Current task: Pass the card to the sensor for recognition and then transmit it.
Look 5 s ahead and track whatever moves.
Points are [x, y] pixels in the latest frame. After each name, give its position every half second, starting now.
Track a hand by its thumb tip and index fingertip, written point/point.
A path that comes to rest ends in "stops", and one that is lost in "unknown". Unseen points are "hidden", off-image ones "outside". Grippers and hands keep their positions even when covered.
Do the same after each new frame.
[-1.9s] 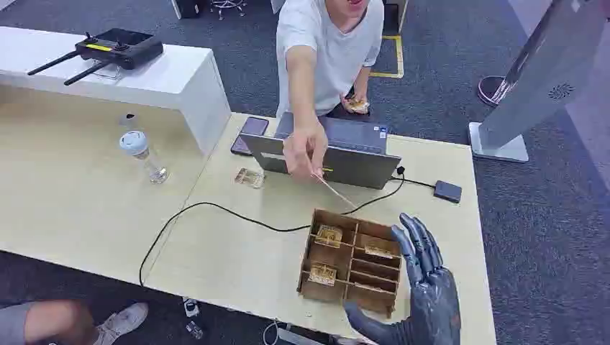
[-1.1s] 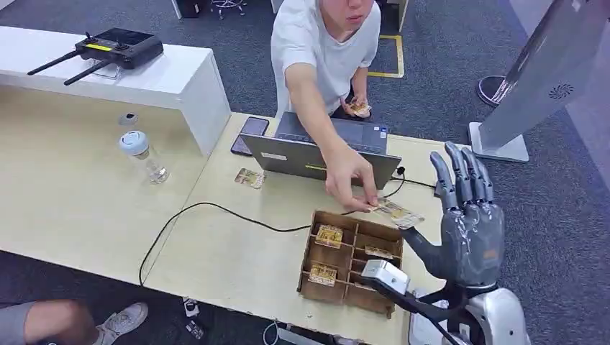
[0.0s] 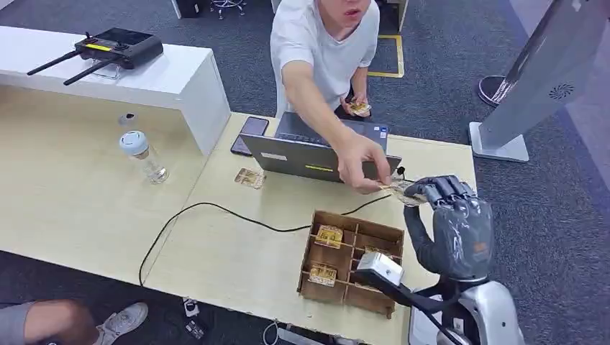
yellow printed card: [402, 191] [404, 217] [406, 244] [410, 268] [423, 286] [436, 303] [448, 319] [444, 323] [441, 318] stops
robot hand: [409, 206]/[407, 192] [415, 229]/[412, 215] [420, 251]/[418, 239] [427, 273]/[425, 262] [438, 290]/[438, 278] [449, 307]/[451, 295] [458, 323]/[462, 311] [455, 325]/[459, 313] [450, 320]/[457, 309] stops
human hand on the left: [387, 181]/[380, 187] [341, 145]/[332, 153] [295, 108]/[284, 119] [259, 81]/[246, 95] [261, 92]/[245, 105] [264, 103]/[245, 116] [266, 112]/[244, 124] [271, 115]/[258, 127] [272, 115]/[258, 127] [266, 115]/[249, 129] [264, 115]/[245, 129]
human hand on the right: [342, 100]/[351, 113] [338, 95]/[345, 109] [333, 91]/[340, 105] [329, 87]/[334, 102] [326, 87]/[328, 101] [322, 88]/[322, 100] [319, 90]/[316, 99] [322, 90]/[319, 101] [321, 91]/[320, 102] [323, 91]/[324, 103] [325, 91]/[326, 104]

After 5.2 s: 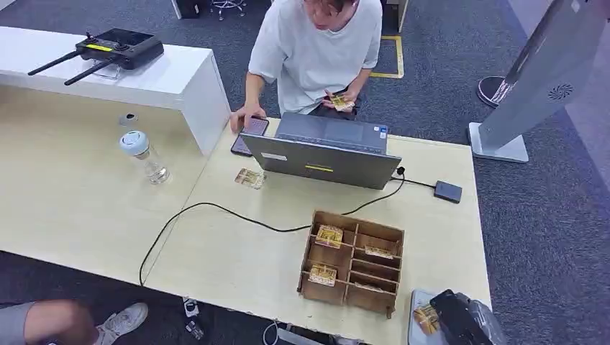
yellow printed card: [437, 315] [432, 314] [429, 310] [422, 304] [427, 284] [424, 263] [419, 241] [413, 221] [401, 209] [383, 192] [364, 151]
robot hand: [445, 317]/[452, 305] [440, 315]/[446, 303] [438, 312]/[444, 299] [432, 306]/[437, 294] [440, 286]/[441, 274] [436, 265]/[435, 253] [430, 244]/[427, 233] [423, 225]/[418, 214] [408, 213]/[403, 204] [387, 209]/[384, 194] [369, 223]/[380, 186]
human hand on the left: [264, 115]/[245, 129] [265, 115]/[245, 128] [266, 115]/[245, 128] [266, 115]/[245, 127] [266, 115]/[246, 127] [298, 125]/[280, 144] [339, 138]/[323, 166] [376, 155]/[364, 188] [388, 182]/[388, 204] [369, 187]/[377, 198] [356, 145]/[359, 156]
human hand on the right: [326, 91]/[326, 104] [327, 91]/[327, 104] [329, 92]/[329, 104] [331, 92]/[330, 104] [330, 92]/[330, 104] [332, 93]/[333, 105] [334, 95]/[336, 107] [336, 98]/[340, 108] [339, 99]/[343, 112] [339, 99]/[343, 112] [337, 93]/[337, 107]

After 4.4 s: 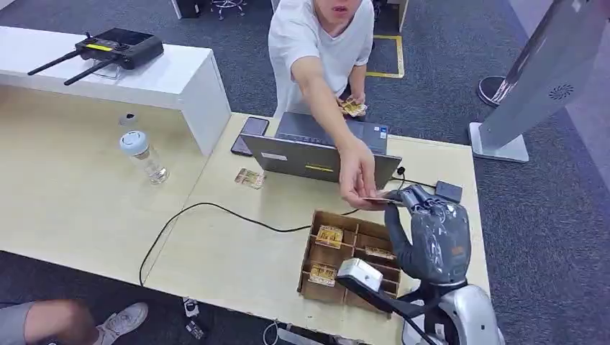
yellow printed card: [387, 200] [368, 159] [349, 119] [336, 95] stops
robot hand: [391, 206]/[385, 195] [372, 220]/[381, 188] [354, 234]/[376, 180] [347, 245]/[373, 179] [353, 252]/[372, 189] [351, 258]/[368, 197] [354, 255]/[365, 206] [359, 250]/[360, 230] [358, 259]/[366, 212] [362, 259]/[369, 213] [365, 260]/[368, 222]
human hand on the left: [372, 195]/[380, 206] [359, 154]/[363, 164] [345, 112]/[345, 122] [325, 88]/[318, 98] [294, 93]/[279, 103] [268, 108]/[247, 120] [268, 113]/[250, 120] [270, 115]/[255, 122] [269, 115]/[247, 122] [268, 116]/[246, 122] [276, 118]/[253, 122]
human hand on the right: [339, 100]/[344, 112] [337, 94]/[338, 108] [335, 88]/[332, 103] [330, 84]/[327, 100] stops

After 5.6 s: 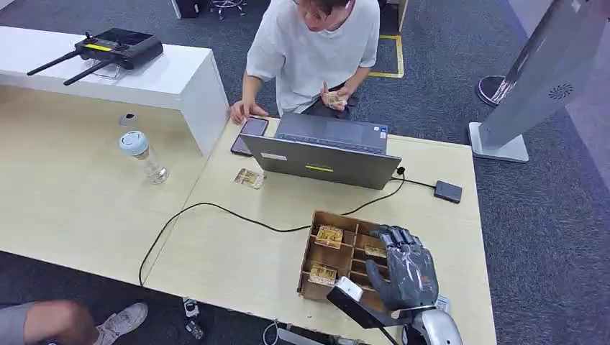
yellow printed card: [335, 98] [335, 98] [335, 98] [335, 98] [335, 98] [336, 98] [336, 98] [336, 98] [346, 101] [355, 105] [357, 106]
yellow printed card: [379, 254] [379, 254] [379, 254] [379, 254] [379, 254] [381, 249] [382, 244] [383, 239] [387, 227] [385, 209] [375, 194]
robot hand: [370, 262]/[372, 233] [370, 264]/[373, 235] [375, 266]/[378, 237] [376, 266]/[378, 238] [379, 262]/[379, 253] [382, 257]/[382, 247] [384, 251]/[384, 242] [387, 246]/[386, 236] [393, 236]/[391, 228] [395, 221]/[393, 213] [384, 208]/[386, 192]
human hand on the left: [267, 114]/[246, 118] [266, 116]/[247, 118] [266, 117]/[250, 118] [267, 117]/[251, 121] [266, 117]/[246, 122] [269, 111]/[248, 117] [272, 105]/[251, 112] [274, 99]/[254, 107] [327, 89]/[316, 102] [366, 131]/[353, 154] [368, 169]/[358, 194]
human hand on the right: [325, 84]/[326, 102] [324, 84]/[326, 102] [324, 84]/[326, 102] [323, 84]/[326, 102] [324, 84]/[326, 102] [324, 84]/[326, 102] [325, 84]/[327, 102] [325, 84]/[327, 102] [335, 87]/[337, 104] [345, 93]/[348, 108] [346, 92]/[348, 108]

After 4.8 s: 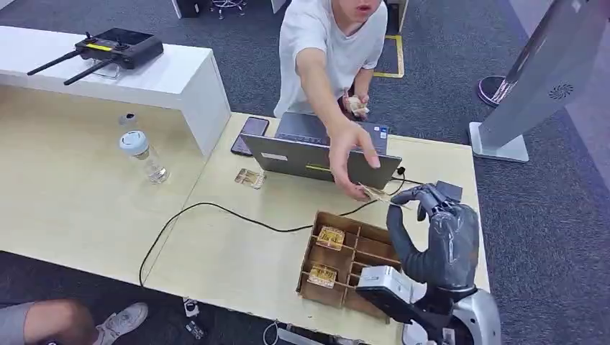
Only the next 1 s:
yellow printed card: [383, 196] [363, 190] [368, 110]
robot hand: [395, 207]/[393, 200] [369, 209]/[376, 180] [347, 223]/[380, 163]
human hand on the left: [376, 165]/[366, 197] [356, 175]/[347, 189] [358, 110]/[352, 117]

